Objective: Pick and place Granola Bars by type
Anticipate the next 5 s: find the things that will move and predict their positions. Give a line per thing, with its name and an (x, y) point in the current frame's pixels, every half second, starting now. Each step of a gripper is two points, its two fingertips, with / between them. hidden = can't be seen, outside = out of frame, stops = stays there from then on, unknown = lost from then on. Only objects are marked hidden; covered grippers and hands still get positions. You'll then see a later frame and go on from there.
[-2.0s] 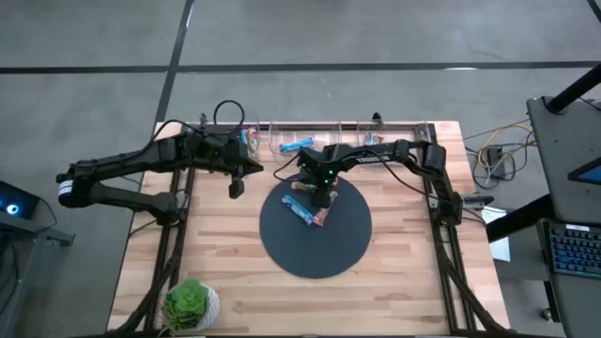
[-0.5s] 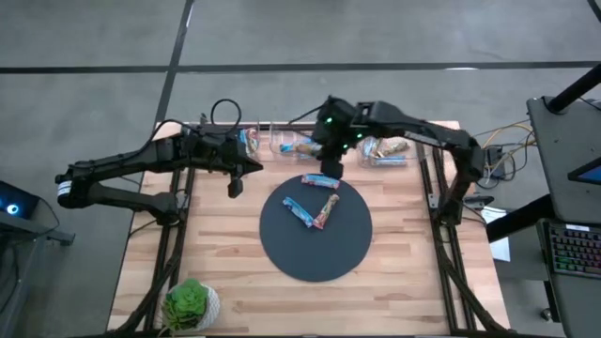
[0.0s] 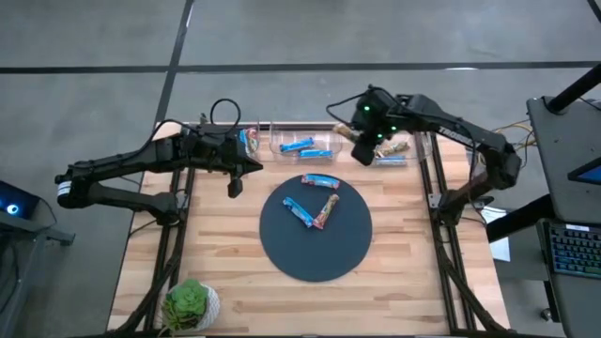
tan granola bar: (349, 134) (384, 127) (393, 128) (396, 130) (398, 139) (398, 146) (398, 146) hidden hidden hidden hidden
robot's left gripper: (262, 167)/(262, 167) (263, 167)/(263, 167) (263, 166)/(263, 166) (263, 166)/(263, 166) (263, 166)/(263, 166) (263, 166)/(263, 166) (263, 166)/(263, 166) (269, 160)/(269, 160) (272, 161)/(272, 161) (274, 160)/(274, 160) (274, 157)/(275, 165)
robot's right gripper: (354, 144)/(355, 142) (385, 141)/(386, 140) (394, 141)/(396, 141) (394, 144)/(396, 144) (394, 141)/(396, 141) (391, 142)/(399, 141) (385, 138)/(392, 137) (377, 147)/(381, 144) (366, 166)/(369, 161) (363, 172)/(365, 168) (363, 172)/(364, 169)

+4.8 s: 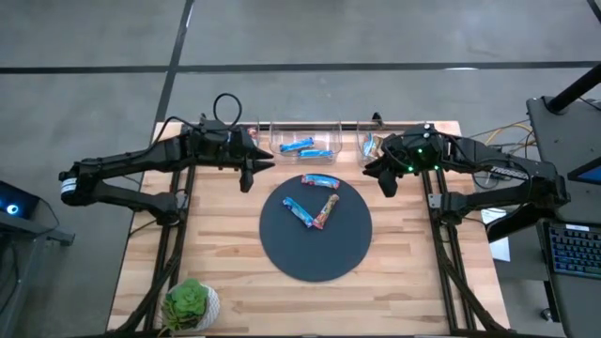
robot's left gripper: (274, 157)/(275, 163) (277, 163)/(279, 172) (291, 166)/(291, 176) (307, 179)/(306, 190) (310, 184)/(310, 194) (315, 179)/(314, 189) (317, 171)/(317, 180) (319, 171)/(319, 180) (315, 174)/(314, 183) stops

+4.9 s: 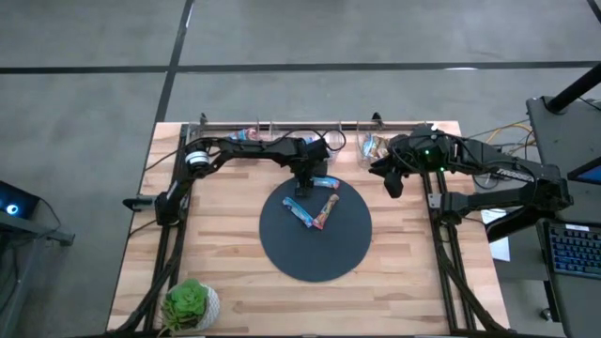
blue and pink granola bar: (320, 181) (320, 181) (319, 180) (319, 180) (319, 179) (319, 177) (321, 169) (315, 149) (293, 133) (261, 128) (229, 130)
robot's left gripper: (312, 177)/(311, 185) (311, 180)/(311, 184) (308, 179)/(308, 183) (314, 175)/(313, 178) (314, 172)/(314, 176) (313, 176)/(312, 178) (315, 168)/(314, 170) (309, 146)/(309, 149) (289, 131)/(289, 133) (255, 128)/(256, 130) (220, 131)/(222, 132)

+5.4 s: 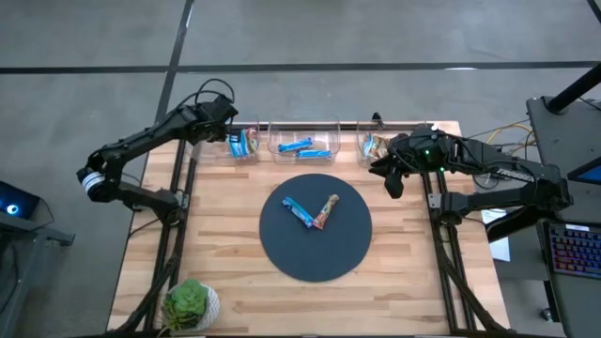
robot's left gripper: (216, 132)/(218, 132) (217, 130)/(220, 130) (214, 139)/(223, 139) (229, 140)/(237, 141) (248, 149)/(255, 152) (267, 161)/(267, 161) (269, 173)/(269, 173) (265, 172)/(265, 172) (261, 169)/(261, 169) stops
robot's right gripper: (369, 170)/(370, 166) (369, 170)/(370, 166) (369, 170)/(370, 166) (369, 169)/(370, 165) (367, 167)/(368, 163) (367, 167)/(368, 163) (363, 166)/(365, 162) (362, 169)/(362, 166) (357, 169)/(357, 169) (343, 184)/(343, 184) (334, 188)/(334, 188)

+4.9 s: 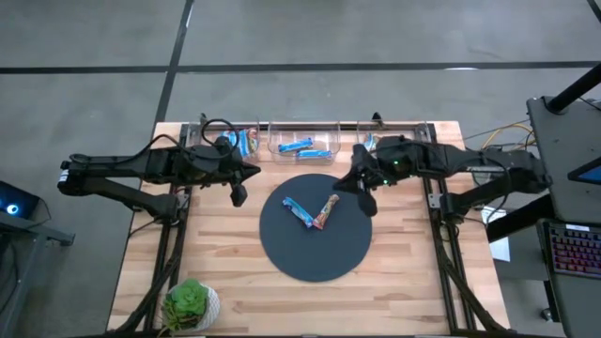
robot's right gripper: (333, 188)/(333, 188) (338, 192)/(338, 192) (338, 192)/(338, 192) (334, 199)/(332, 193) (335, 203)/(330, 187) (336, 205)/(329, 188) (337, 202)/(330, 186) (338, 202)/(332, 187) (340, 203)/(334, 189) (336, 202)/(330, 188) (332, 208)/(324, 196)

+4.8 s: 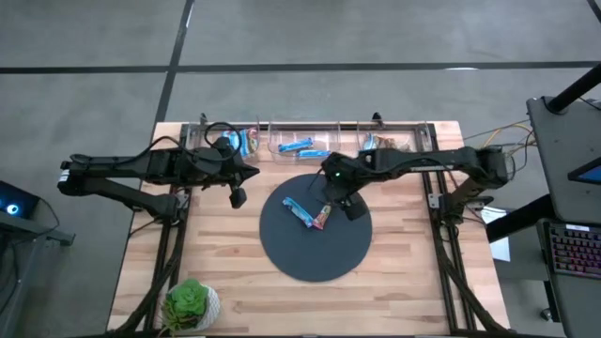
brown and red granola bar: (326, 211) (326, 211) (326, 211) (326, 211) (326, 211) (324, 210) (322, 207) (308, 186) (301, 162) (300, 157) (301, 141)
robot's left gripper: (259, 171)/(259, 171) (258, 175)/(258, 175) (258, 175)/(258, 175) (258, 175)/(258, 175) (258, 175)/(258, 175) (258, 175)/(258, 175) (258, 175)/(258, 175) (265, 170)/(265, 170) (272, 158)/(272, 158) (269, 150)/(271, 156) (269, 144)/(275, 158)
robot's right gripper: (331, 204)/(325, 191) (333, 210)/(323, 200) (334, 208)/(325, 199) (335, 209)/(326, 199) (336, 210)/(328, 202) (334, 207)/(330, 204) (332, 204)/(330, 202) (319, 188)/(318, 186) (308, 167)/(308, 164) (308, 162)/(307, 159) (307, 151)/(307, 147)

